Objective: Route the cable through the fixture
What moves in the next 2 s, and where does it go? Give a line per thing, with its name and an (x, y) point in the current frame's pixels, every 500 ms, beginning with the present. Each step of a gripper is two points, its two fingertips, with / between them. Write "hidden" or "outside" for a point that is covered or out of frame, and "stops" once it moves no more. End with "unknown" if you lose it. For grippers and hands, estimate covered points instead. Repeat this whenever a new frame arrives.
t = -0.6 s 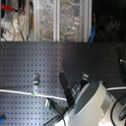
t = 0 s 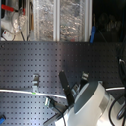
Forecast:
white cable with green tape: (64, 97) (63, 92) (63, 85) (61, 81) (61, 79)
robot's right gripper: (71, 68)/(72, 67) (72, 64)/(73, 63) (72, 57)/(73, 56) (67, 51)/(68, 51) (66, 50)/(67, 50)

